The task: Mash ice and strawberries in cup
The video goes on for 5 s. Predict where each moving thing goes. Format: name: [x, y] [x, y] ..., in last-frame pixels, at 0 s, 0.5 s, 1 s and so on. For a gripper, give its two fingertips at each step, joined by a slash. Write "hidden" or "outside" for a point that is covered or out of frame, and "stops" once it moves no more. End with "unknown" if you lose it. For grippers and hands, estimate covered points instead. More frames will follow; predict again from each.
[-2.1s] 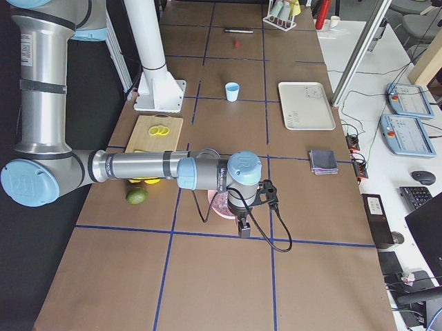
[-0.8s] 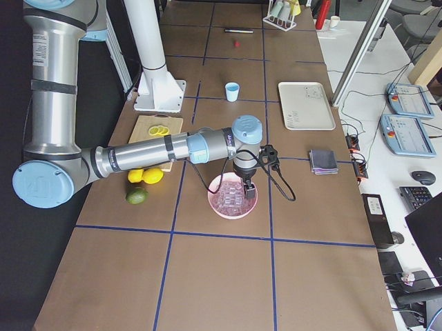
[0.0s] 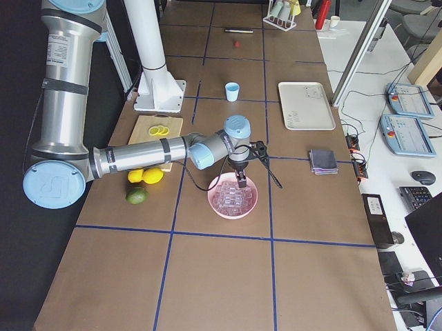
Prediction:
clear ice cube: [233, 193] [233, 193] [233, 193] [233, 193] [233, 193] [235, 190] [239, 178] [243, 167] [246, 141] [248, 104] [241, 90]
robot's right gripper: [237, 170]/[241, 186] [235, 175]/[239, 190] [233, 180]/[237, 194] [231, 181]/[235, 194] [230, 183]/[233, 195] [229, 187]/[231, 196] [229, 189]/[230, 193] [236, 172]/[237, 176] [249, 138]/[250, 142] [247, 102]/[248, 105] [236, 82]/[236, 85]

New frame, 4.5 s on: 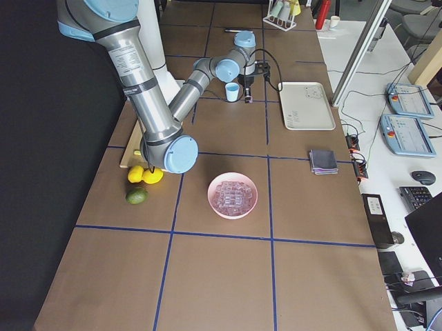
clear ice cube: [249, 101] [240, 89] [233, 79] [231, 83] [229, 87] hidden hidden hidden hidden hidden hidden
robot's right gripper: [246, 99]/[247, 103] [235, 81]/[235, 84] [232, 79]/[232, 81] [230, 84]/[230, 86] [230, 79]/[229, 88] [237, 85]/[238, 96] [244, 120]/[250, 133] [233, 161]/[240, 177] [230, 184]/[237, 200] [229, 191]/[235, 207] [226, 194]/[232, 209]

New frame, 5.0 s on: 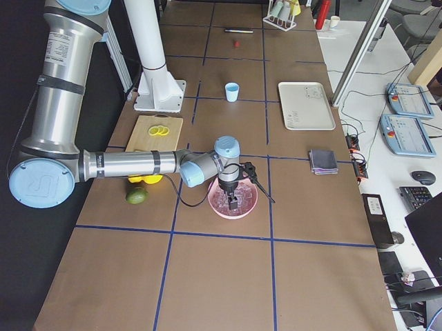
clear ice cube: [232, 205] [231, 201] [231, 194] [240, 156] [247, 120] [239, 100] [232, 84] [230, 85] hidden hidden hidden
robot's right gripper: [227, 194]/[232, 209] [226, 197]/[230, 207] [228, 193]/[229, 198] [238, 160]/[239, 165] [246, 116]/[247, 120] [238, 89]/[238, 92] [231, 82]/[231, 85] [231, 83]/[231, 86] [230, 80]/[230, 88] [237, 81]/[237, 92] [251, 105]/[255, 117]

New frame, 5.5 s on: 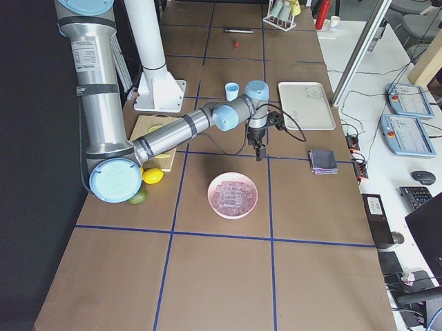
clear ice cube: [241, 204] [241, 204] [241, 204] [241, 204] [241, 204] [245, 192] [253, 172] [259, 151] [251, 127] [244, 103] [237, 82]
robot's right gripper: [251, 146]/[259, 160] [238, 176]/[246, 192] [235, 194]/[241, 208] [236, 196]/[240, 208] [235, 197]/[239, 207] [236, 199]/[238, 203] [240, 186]/[242, 190] [256, 149]/[257, 152] [252, 111]/[253, 115] [242, 87]/[242, 90] [236, 80]/[236, 83]

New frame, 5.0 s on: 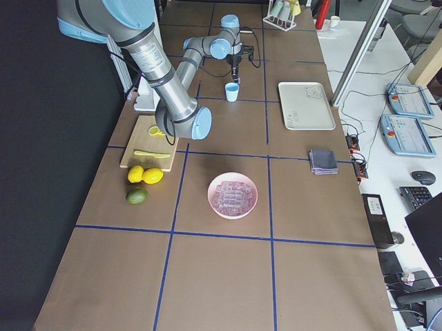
clear ice cube: [237, 81] [233, 84] [229, 87] hidden hidden hidden hidden hidden hidden hidden hidden
robot's left gripper: outside/[238, 1] outside/[238, 1] outside/[238, 1] outside/[238, 0] outside outside outside outside [250, 8]/[248, 14] [243, 26]/[241, 32] [236, 38]/[235, 44]
robot's right gripper: [236, 80]/[236, 83] [232, 83]/[231, 86] [231, 82]/[230, 89] [239, 78]/[238, 89] [258, 90]/[260, 102] [266, 122]/[273, 137] [249, 170]/[259, 188] [222, 199]/[229, 222] [220, 202]/[226, 225] stops

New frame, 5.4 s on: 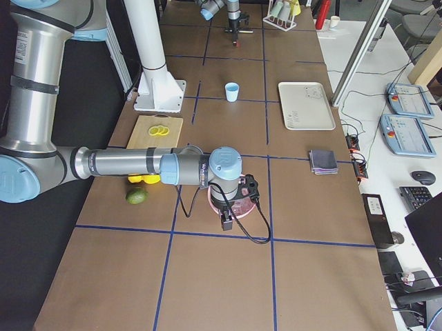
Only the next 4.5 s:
red strawberry: [236, 44] [236, 44] [236, 44] [236, 44] [240, 47] [238, 56] [234, 66] [231, 76] [231, 80] [233, 84]
robot's left gripper: [235, 40]/[233, 47] [234, 44]/[234, 47] [234, 45]/[234, 47] [235, 45]/[234, 47] [238, 47]/[238, 49] [247, 52]/[246, 55] [237, 68]/[237, 71] [229, 76]/[229, 79] [230, 82]/[231, 85] [231, 79]/[232, 86]

